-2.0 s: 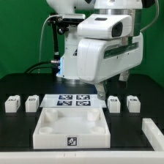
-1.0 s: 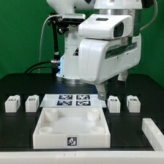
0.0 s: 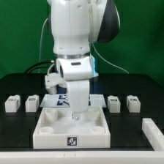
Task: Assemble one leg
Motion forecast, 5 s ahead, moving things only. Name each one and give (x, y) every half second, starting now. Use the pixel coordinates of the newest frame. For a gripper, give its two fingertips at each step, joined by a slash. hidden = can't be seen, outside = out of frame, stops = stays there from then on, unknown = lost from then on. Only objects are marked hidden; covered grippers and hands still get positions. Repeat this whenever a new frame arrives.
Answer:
white square tabletop: (72, 126) (72, 126) (76, 129) (76, 130) (91, 133) (114, 137) (117, 138) stops
gripper: (76, 119)/(72, 108) (76, 122)/(73, 111) (74, 117)/(74, 116) (74, 117)/(74, 116) (88, 121)/(88, 119) (111, 123)/(111, 122) (111, 124)/(111, 122) (112, 130)/(109, 117) (112, 130)/(108, 117) (115, 111)/(115, 99) (125, 101)/(139, 94)

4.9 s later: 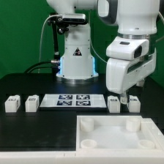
white table leg with tags: (134, 104) (134, 104) (134, 104) (134, 104) (134, 104) (134, 104) (136, 103) (137, 103) (135, 94) (133, 83) (138, 74)
gripper: (127, 102)/(138, 93) (128, 99)/(149, 95) (128, 98)/(150, 95) (126, 95)/(149, 94) (128, 98)/(150, 96) (128, 104)/(149, 103) (131, 104)/(146, 103) (134, 104)/(143, 103) (133, 100)/(143, 99) (129, 73)/(140, 71) (127, 74)/(139, 72)

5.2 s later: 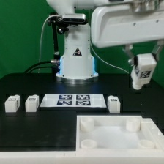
white table leg with tags: (143, 71) (143, 78) (144, 88) (146, 102) (148, 116) (149, 125) (148, 127) (144, 127) stops
gripper: (136, 65)/(150, 63) (137, 66)/(151, 64) (137, 83)/(152, 81) (140, 104)/(155, 101) (141, 112)/(156, 110) (139, 117)/(153, 115) (139, 118)/(154, 115) (132, 119)/(161, 114) (130, 119)/(162, 114) (129, 115)/(161, 110) (126, 110)/(158, 104)

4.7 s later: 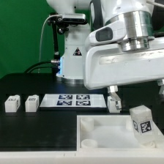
white table leg with tags: (144, 127) (144, 127) (144, 127) (146, 127) (146, 128) (146, 128) (147, 129) (148, 129) stops
gripper: (125, 109)/(158, 104) (127, 112)/(159, 105) (132, 123)/outside (141, 122)/(156, 118) (139, 122)/(155, 123) (138, 119)/(147, 125) (143, 115)/(153, 125) (136, 115)/outside (131, 124)/outside (139, 124)/(159, 124) (141, 123)/(156, 126)

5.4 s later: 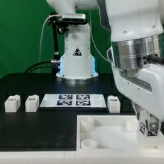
gripper: (143, 122)/(151, 128) (142, 121)/(154, 130) (138, 122)/outside (131, 127)/outside (142, 127)/(161, 126) (138, 126)/(151, 129) (141, 124)/(145, 130) (136, 120)/(161, 129) (132, 122)/outside (136, 123)/outside (141, 122)/(158, 124)

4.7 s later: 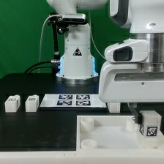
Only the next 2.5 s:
white square tabletop: (117, 138) (117, 138) (117, 137) (117, 132) (116, 137) (115, 136)
white table leg with tags: (150, 130) (149, 130) (149, 130) (150, 130) (147, 130) (146, 128)
gripper: (142, 123)/outside (141, 122)/(157, 125) (143, 120)/(150, 126) (149, 119)/(149, 125) (149, 119)/(148, 126) (158, 104)/(159, 117)

